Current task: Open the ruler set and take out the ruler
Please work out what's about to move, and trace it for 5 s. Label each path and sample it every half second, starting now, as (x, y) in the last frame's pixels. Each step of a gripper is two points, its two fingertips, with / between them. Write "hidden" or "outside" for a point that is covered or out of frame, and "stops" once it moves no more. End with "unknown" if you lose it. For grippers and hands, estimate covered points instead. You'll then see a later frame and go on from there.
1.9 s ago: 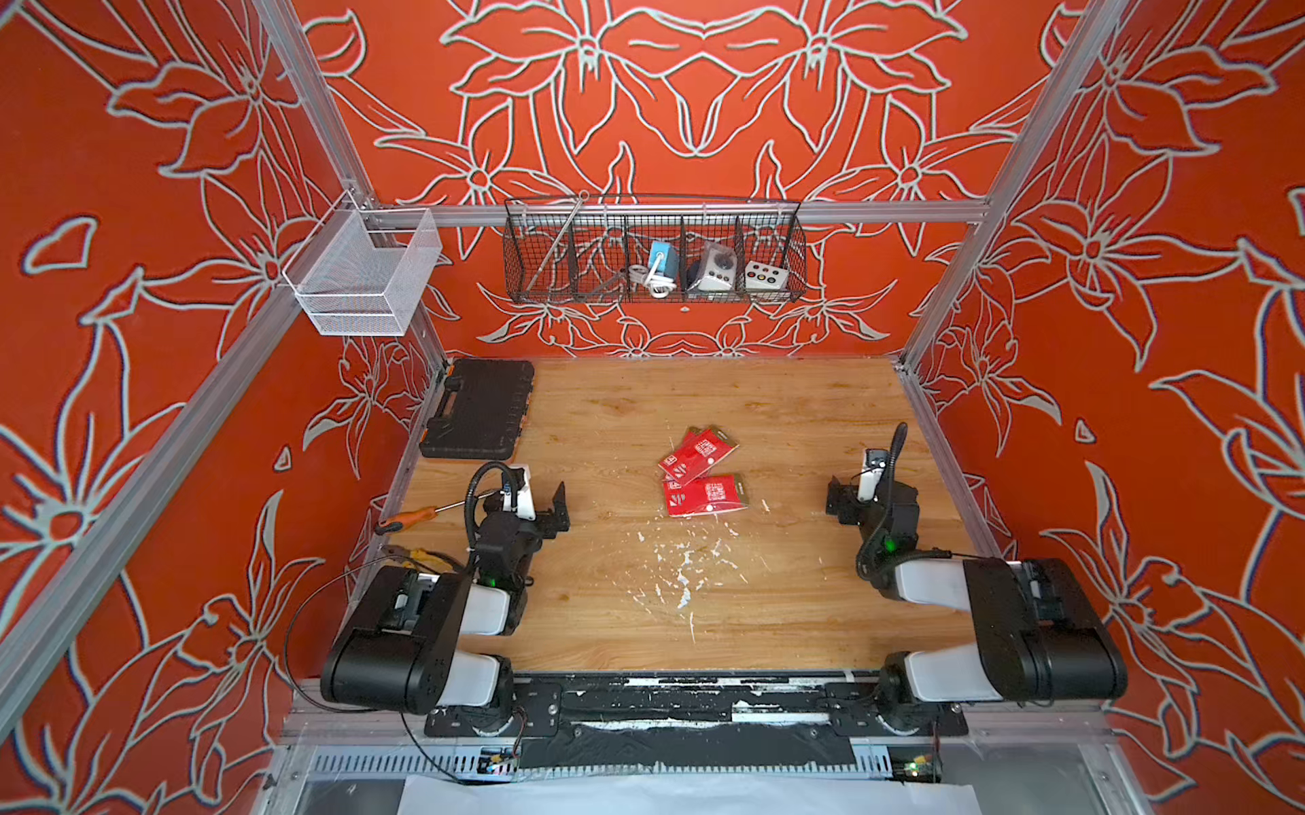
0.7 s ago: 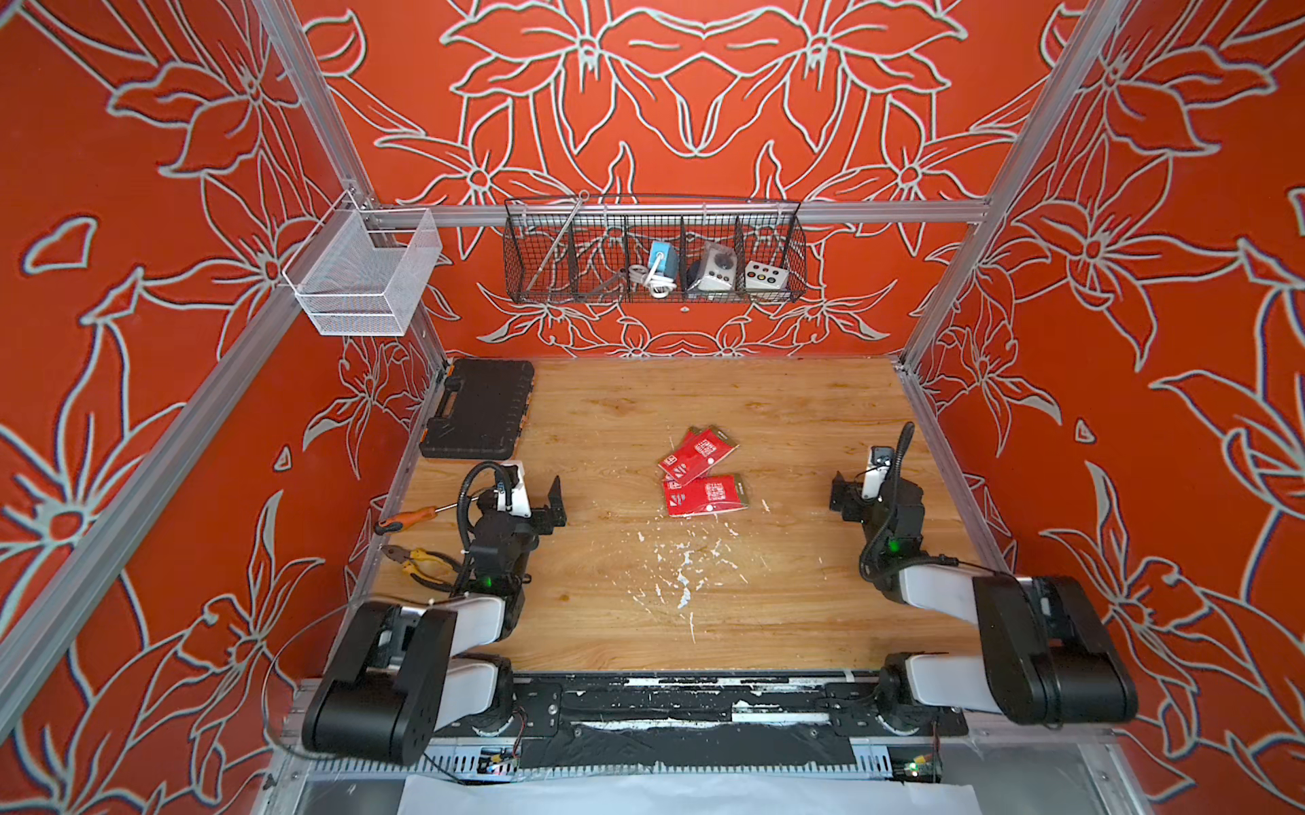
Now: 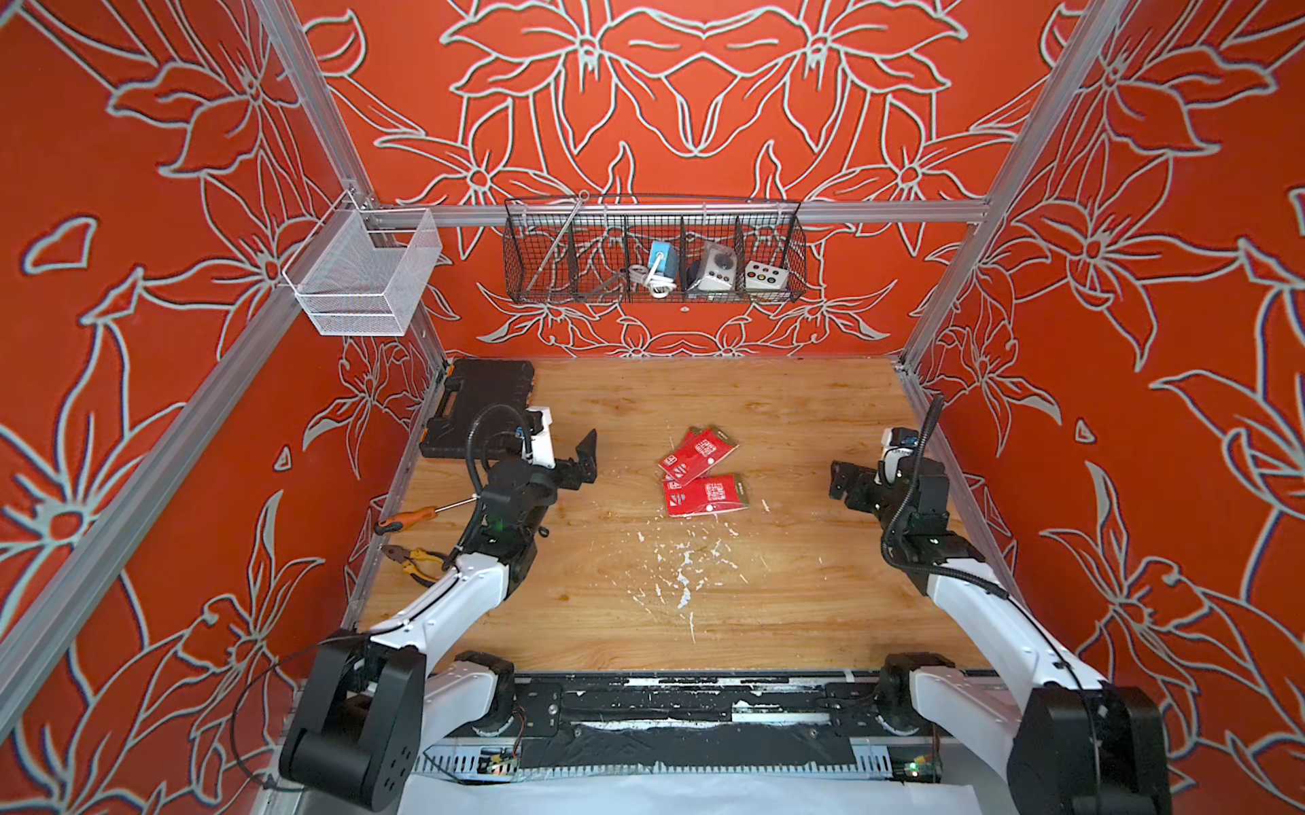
robot's left gripper: (547, 428)/(595, 433) (637, 440)/(676, 460) (658, 464)/(692, 485) (666, 454)/(698, 471) (671, 448)/(687, 454) (680, 458)/(684, 460) (678, 459)/(681, 460) (679, 459)/(681, 460) (680, 458)/(681, 459) (679, 457)/(681, 458) (650, 429)/(674, 435)
robot's right gripper: (835, 463)/(884, 474) (806, 474)/(842, 489) (767, 485)/(798, 499) (745, 443)/(769, 458) (731, 437)/(753, 452) (722, 436)/(743, 451) (716, 437)/(735, 450) (709, 437)/(722, 447) (707, 439)/(715, 446) (704, 439)/(707, 441) (701, 429)/(702, 430)

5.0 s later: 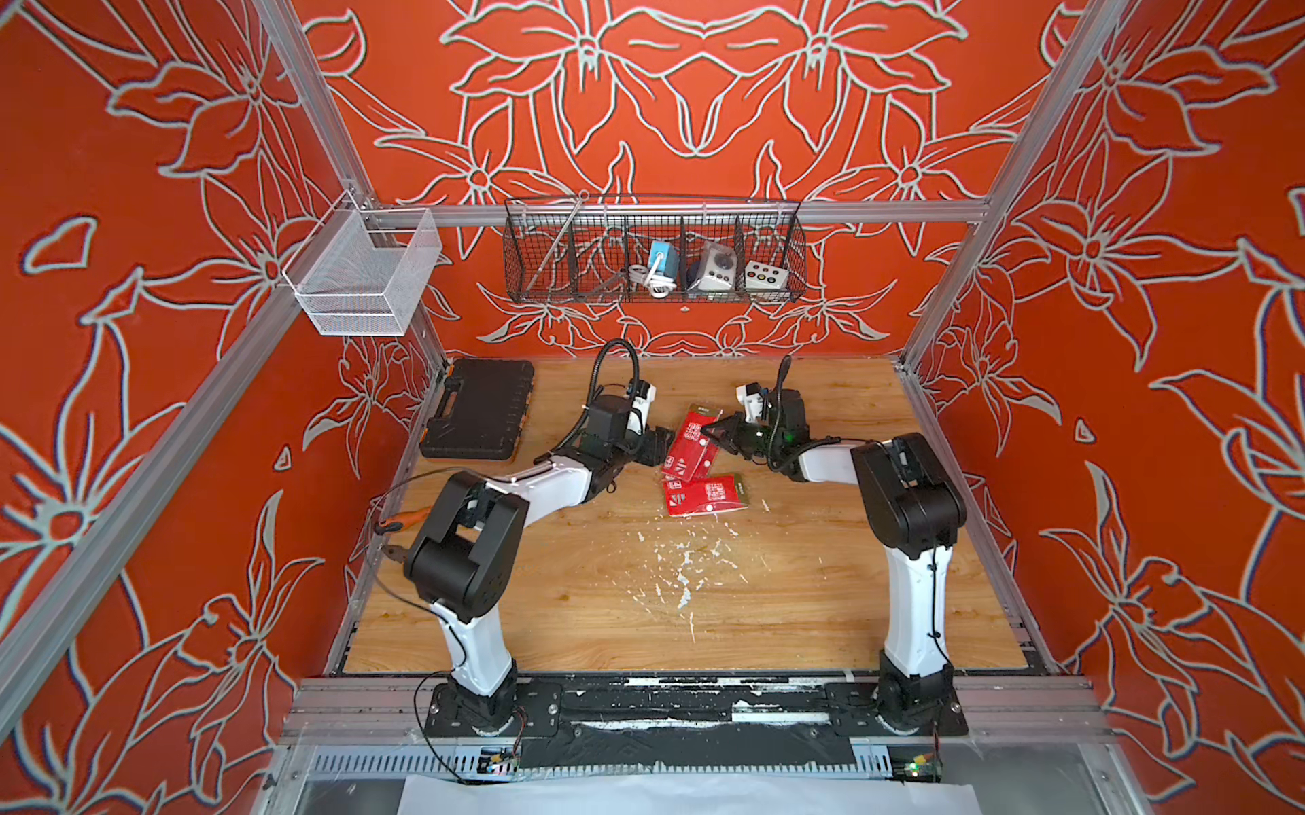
red ruler set pouch: (693, 444) (704, 442) (716, 450) (709, 451) (702, 450) (694, 437) (686, 425) (681, 420) (687, 424) stops
robot's left gripper: (650, 429)/(674, 435) (654, 432)/(679, 442) (677, 441)/(692, 457) (685, 443)/(697, 460) (696, 454)/(702, 467) (700, 461)/(700, 463) (697, 448)/(698, 449) (681, 425)/(683, 425) (688, 431)/(690, 431) stops
robot's right gripper: (701, 429)/(702, 430) (714, 426)/(715, 427) (725, 439)/(726, 439) (716, 450)/(716, 450) (710, 438)/(711, 438) (708, 437)/(709, 437) (714, 434)/(726, 431) (734, 431)/(754, 426) (717, 428)/(734, 422) (704, 424)/(720, 418) (708, 422)/(721, 417)

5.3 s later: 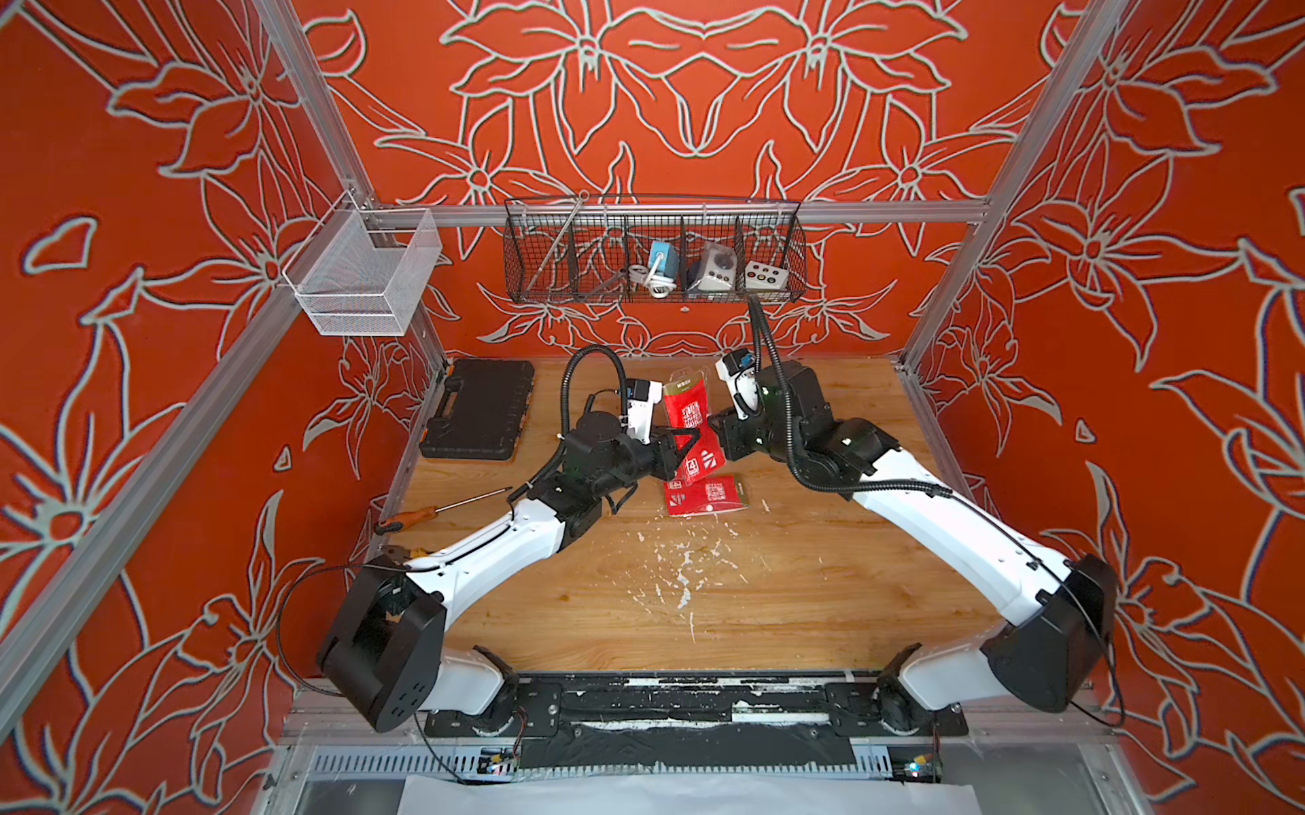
robot's right gripper: (711, 419)/(720, 415) (710, 416)/(711, 416) (713, 420)/(714, 420) (716, 420)/(717, 419) (721, 418)/(722, 418) (723, 419)/(725, 419) (745, 410)/(746, 410) (754, 409)/(764, 406) (719, 448)/(744, 435) (720, 443)/(745, 432) (723, 429)/(737, 422)

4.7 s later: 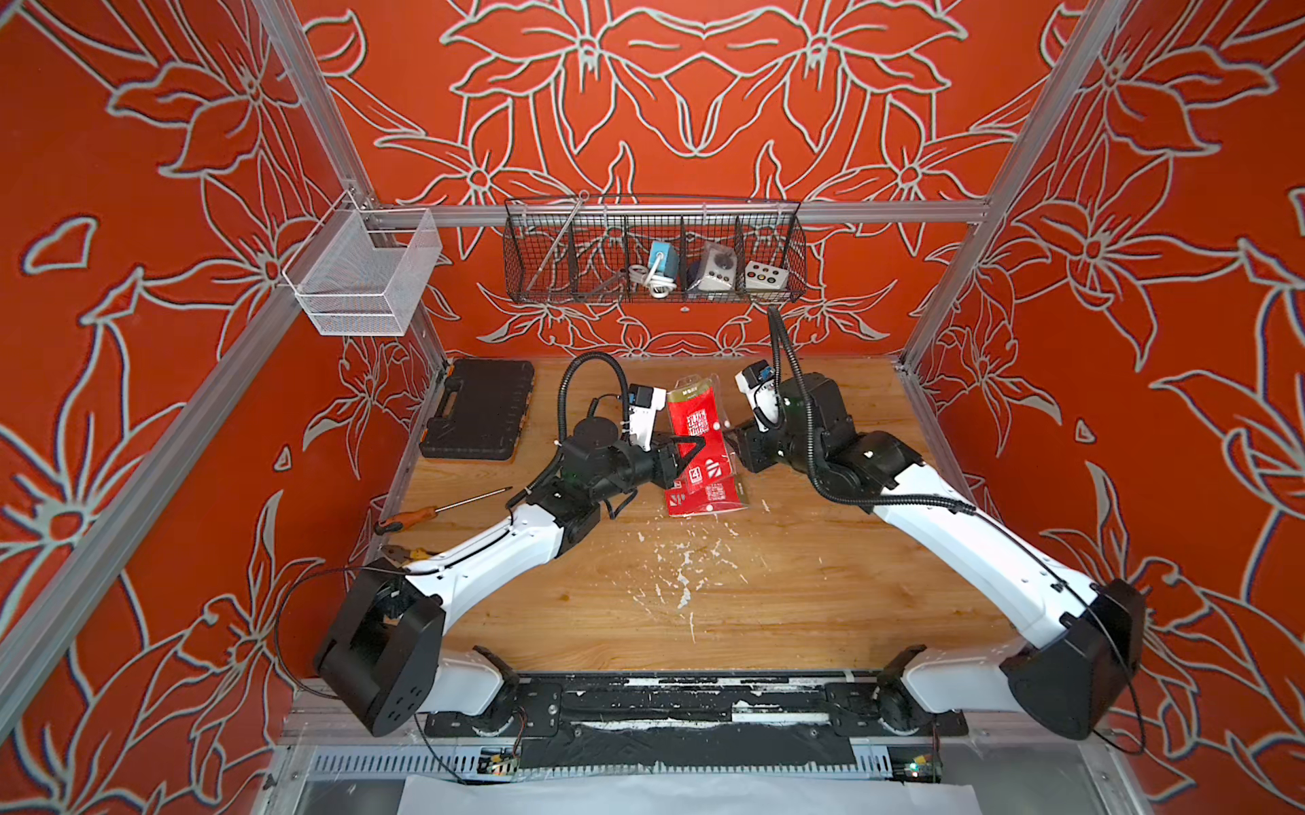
red ruler set pouch: (699, 434) (701, 434) (702, 435) (703, 438) (707, 433) (721, 433) (729, 445) (726, 447) stops
robot's left gripper: (701, 441)/(703, 442) (704, 439)/(706, 440) (707, 442)/(709, 443) (707, 444)/(709, 445) (706, 442)/(708, 443) (689, 422)/(706, 428) (686, 422)/(698, 425) (723, 427)/(723, 427) stops
robot's right gripper: (725, 434)/(746, 425) (723, 427)/(735, 421) (725, 422)/(738, 413) (722, 425)/(731, 418) (724, 424)/(725, 423) (748, 421)/(750, 421) (740, 440)/(741, 440) stops

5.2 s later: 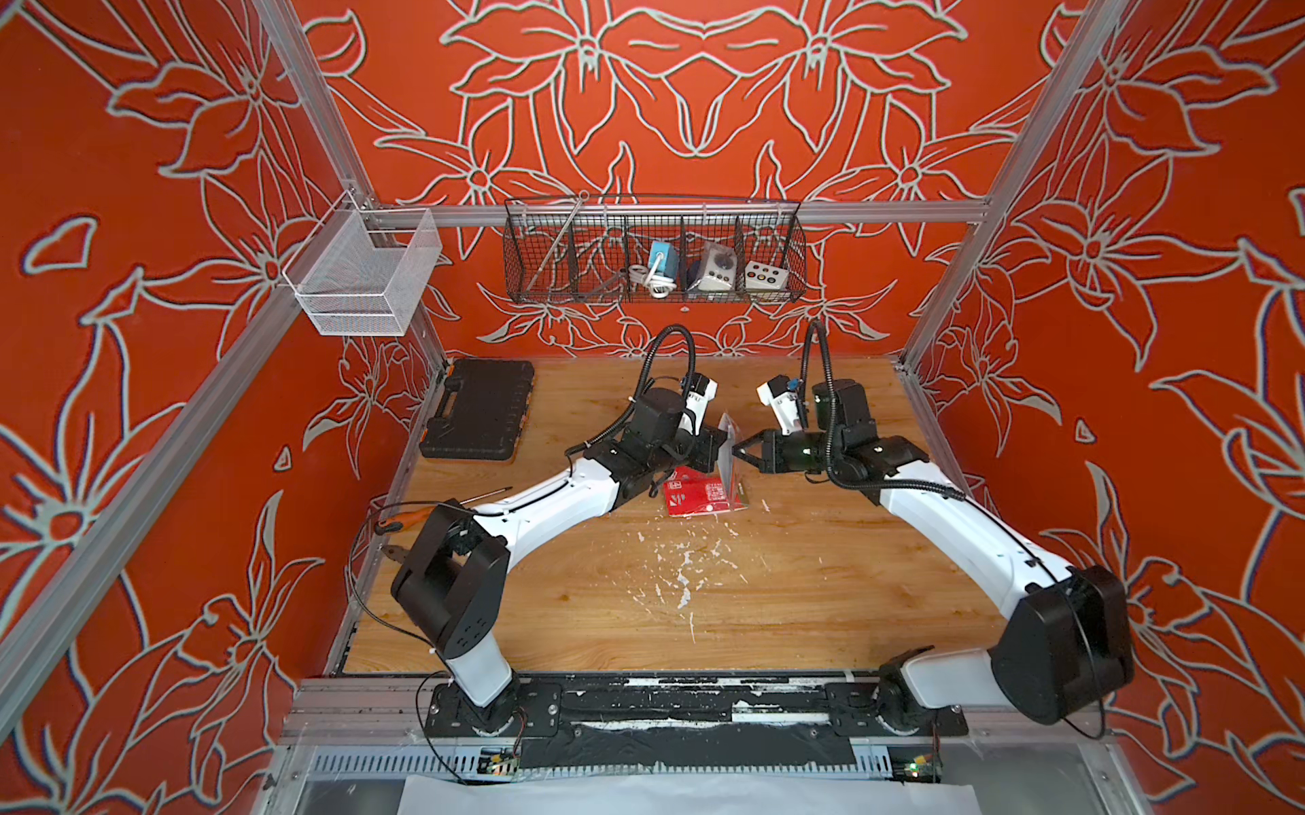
robot's left gripper: (725, 435)/(725, 435) (717, 457)/(717, 457) (714, 452)/(722, 455) (727, 462)/(732, 463) (729, 462)/(732, 463) (733, 457)/(735, 458) (732, 454)/(736, 454) (732, 450)/(735, 450) (735, 460)/(739, 461) stops

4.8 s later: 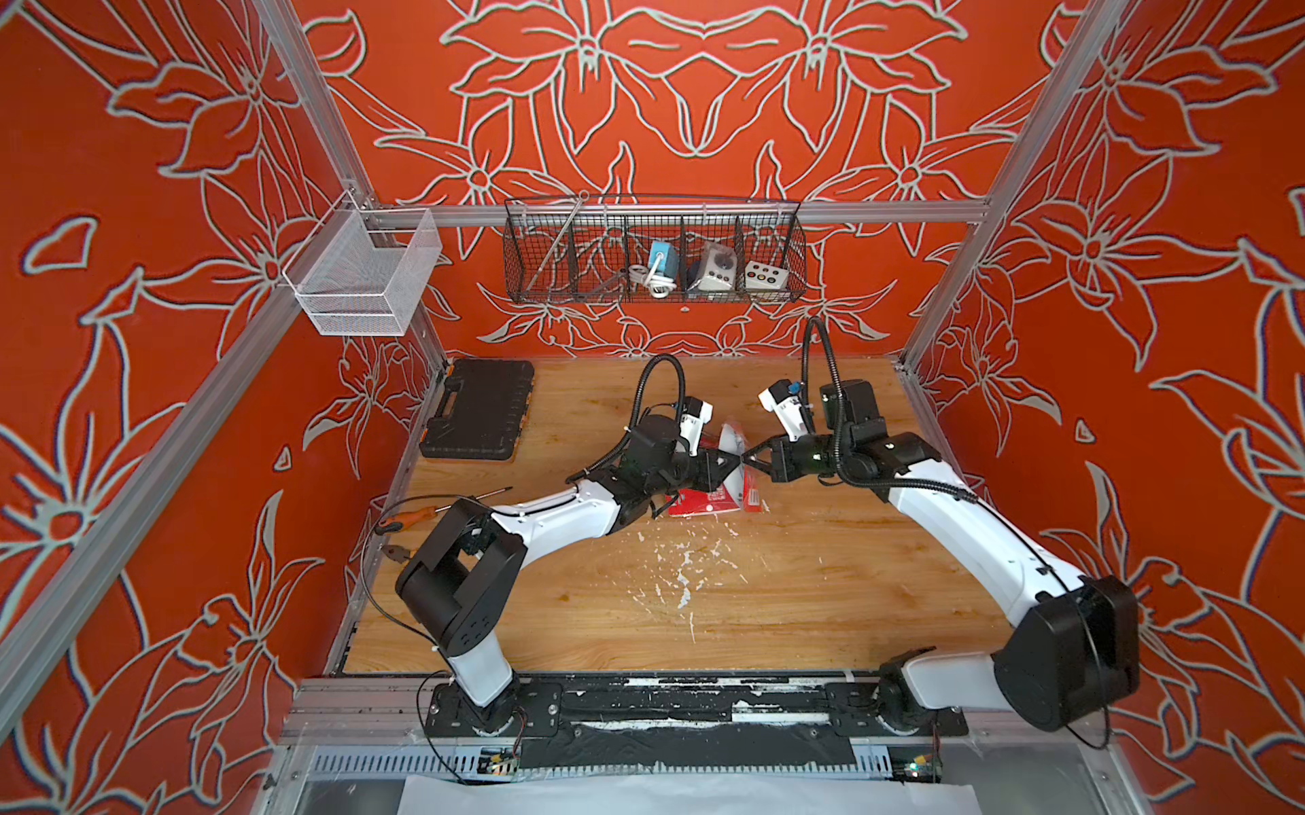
red ruler set pouch: (738, 467) (740, 465) (748, 465) (753, 461) (755, 463) (757, 465) (775, 464) (794, 463) (804, 464) stops
clear plastic protractor ruler: hidden hidden hidden hidden hidden (722, 444) (736, 497) (751, 549) (769, 573) stops
robot's left gripper: (732, 460)/(739, 460) (740, 456)/(744, 456) (741, 459)/(743, 459) (746, 457)/(746, 457) (740, 455)/(740, 455) (713, 435)/(713, 435) (692, 476)/(692, 476) (732, 546)/(732, 545) (758, 563)/(759, 563) stops
robot's right gripper: (744, 458)/(745, 457) (744, 456)/(746, 456) (745, 457)/(746, 456) (749, 457)/(750, 457) (758, 461)/(760, 461) (762, 459)/(764, 459) (782, 459)/(784, 458) (803, 460)/(805, 460) (814, 461)/(816, 460) stops

